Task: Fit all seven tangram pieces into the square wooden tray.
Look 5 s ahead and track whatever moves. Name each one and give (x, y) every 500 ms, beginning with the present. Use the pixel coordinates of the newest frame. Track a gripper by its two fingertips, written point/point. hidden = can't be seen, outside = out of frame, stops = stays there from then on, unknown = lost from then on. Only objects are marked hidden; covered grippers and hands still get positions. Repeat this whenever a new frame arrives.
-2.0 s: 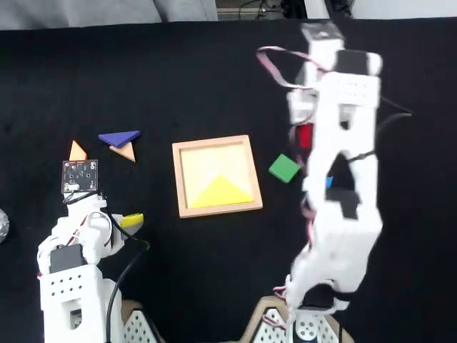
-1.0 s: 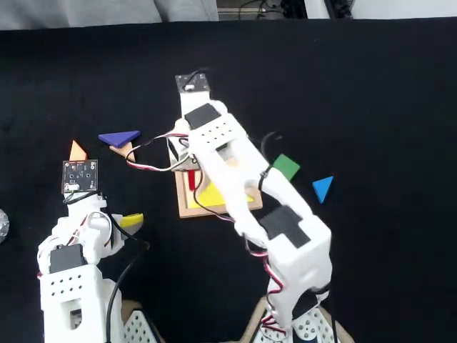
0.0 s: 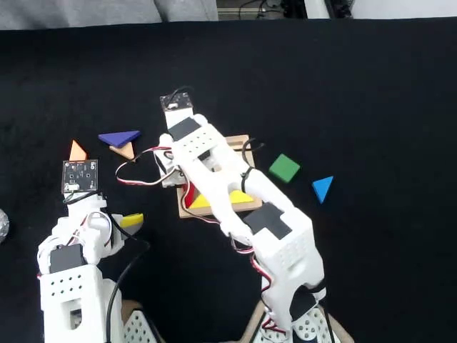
red large triangle: (196, 177) (196, 177) (193, 180) (188, 186) (185, 189) stops
yellow large triangle: (221, 194) (221, 194) (219, 196) (214, 201) (211, 205) stops
square wooden tray: (217, 176) (217, 176) (215, 178) (211, 184) (208, 187) stops
left gripper: (84, 197)/(93, 196) (84, 197)/(93, 196) (84, 197)/(93, 196) (84, 197)/(93, 196) (84, 197)/(93, 196) (82, 197)/(91, 196) (62, 173)/(71, 170) (45, 148)/(57, 146) (57, 151)/(75, 155) (65, 154)/(84, 165) (66, 155)/(84, 163)
right gripper: (202, 170)/(181, 175) (224, 146)/(210, 151) (228, 143)/(219, 146) (225, 158)/(216, 161) (224, 176)/(215, 179) (234, 151)/(226, 154) (250, 144)/(241, 146) (264, 144)/(254, 146) (264, 144)/(254, 146) (265, 144)/(255, 146) (270, 143)/(261, 144)

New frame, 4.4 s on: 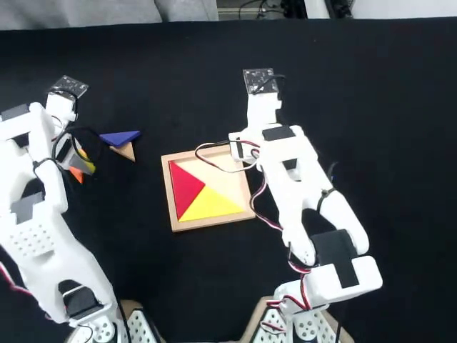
orange parallelogram: (78, 161) (77, 161) (75, 161) (87, 163) (153, 171) (219, 179) (232, 183) (233, 187) (233, 190) stops
left gripper: (65, 154)/(84, 165) (65, 155)/(84, 164) (66, 155)/(84, 162) (79, 158)/(97, 162) (145, 168)/(162, 169) (210, 179)/(228, 175) (224, 182)/(242, 177) (224, 184)/(243, 179) (224, 185)/(245, 180) (211, 174)/(227, 169) (204, 163)/(214, 160)
right gripper: (264, 144)/(254, 146) (269, 144)/(260, 145) (274, 143)/(265, 143) (283, 142)/(273, 141) (303, 139)/(295, 137) (324, 136)/(316, 132) (328, 135)/(320, 131) stops

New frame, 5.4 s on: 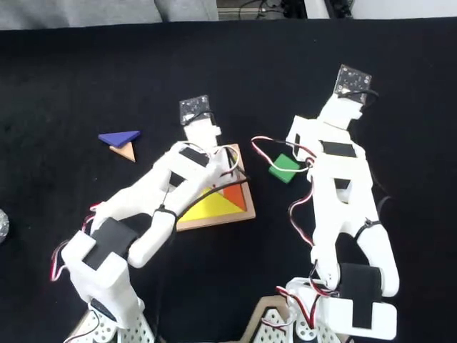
red large triangle: hidden hidden hidden (193, 189) (192, 190) (190, 193) (188, 197) stops
yellow large triangle: (210, 206) (215, 211) (214, 211) (213, 212) (212, 212) (212, 214) stops
square wooden tray: (208, 188) (215, 191) (215, 192) (215, 193) (215, 193) (213, 195) stops
orange parallelogram: (233, 191) (240, 200) (240, 201) (240, 202) (240, 203) (238, 203) (236, 204) (236, 204) (236, 204) (239, 204) (241, 205)
left gripper: (217, 173)/(226, 171) (231, 184)/(240, 183) (166, 160)/(176, 159) (102, 136)/(111, 134) (83, 147)/(92, 144) (77, 160)/(86, 158) stops
right gripper: (326, 134)/(318, 131) (326, 134)/(318, 131) (315, 135)/(306, 133) (304, 136)/(294, 135) (284, 147)/(275, 147) (267, 156)/(258, 157) (257, 159)/(248, 161) (246, 164)/(237, 167) (236, 169)/(227, 174) (235, 178)/(226, 182) (234, 180)/(226, 184)

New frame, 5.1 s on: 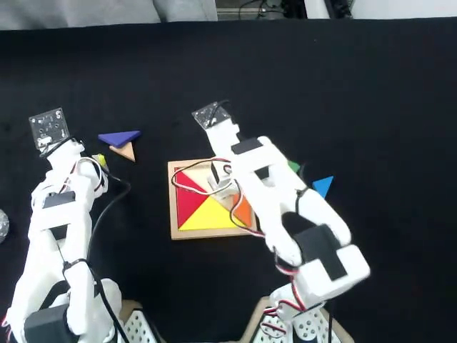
purple medium triangle: (119, 138) (119, 137) (119, 137) (119, 136) (118, 136) (117, 133) (114, 132) (109, 133) hidden hidden hidden
left gripper: (76, 164)/(86, 161) (86, 157)/(95, 155) (95, 151)/(105, 149) (103, 145)/(113, 143) (106, 145)/(116, 143) (107, 143)/(116, 141) (107, 142)/(117, 141) (109, 149)/(119, 150) (117, 150)/(129, 153) (120, 148)/(137, 158) (120, 150)/(138, 161)
right gripper: (234, 180)/(226, 184) (246, 179)/(237, 183) (258, 178)/(249, 181) (268, 177)/(258, 179) stops

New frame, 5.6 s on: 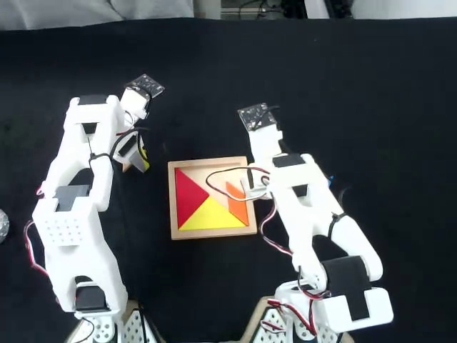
tan small triangle: (129, 157) (129, 158) (141, 162) (196, 169) (216, 186) (221, 193) (221, 195) (221, 195) (222, 197) stops
left gripper: (120, 152)/(139, 164) (121, 153)/(135, 162) (134, 156)/(148, 162) (188, 167)/(203, 165) (209, 186)/(223, 182) (213, 193)/(229, 190) (209, 182)/(225, 178) (203, 171)/(215, 167) (206, 171)/(217, 168) (212, 174)/(222, 171) (173, 143)/(182, 139)
right gripper: (268, 177)/(258, 179) (268, 176)/(259, 179) (276, 174)/(266, 177) (302, 168)/(293, 168) (306, 167)/(297, 167) stops

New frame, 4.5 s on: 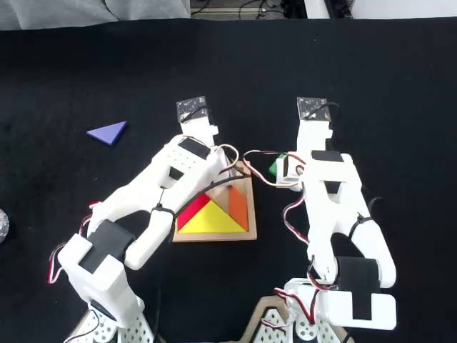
purple medium triangle: (109, 133) (109, 133) (109, 133) (110, 135) (113, 139) hidden (129, 140) stops
left gripper: (212, 174)/(222, 171) (173, 143)/(182, 139) (85, 153)/(94, 151) (84, 133)/(93, 133) (87, 136)/(96, 137) (105, 146)/(114, 149) (115, 133)/(124, 134) (122, 123)/(120, 133) (130, 126)/(117, 148) stops
right gripper: (307, 167)/(298, 166) (307, 167)/(298, 166) (308, 159)/(298, 159) (298, 162)/(288, 162) stops

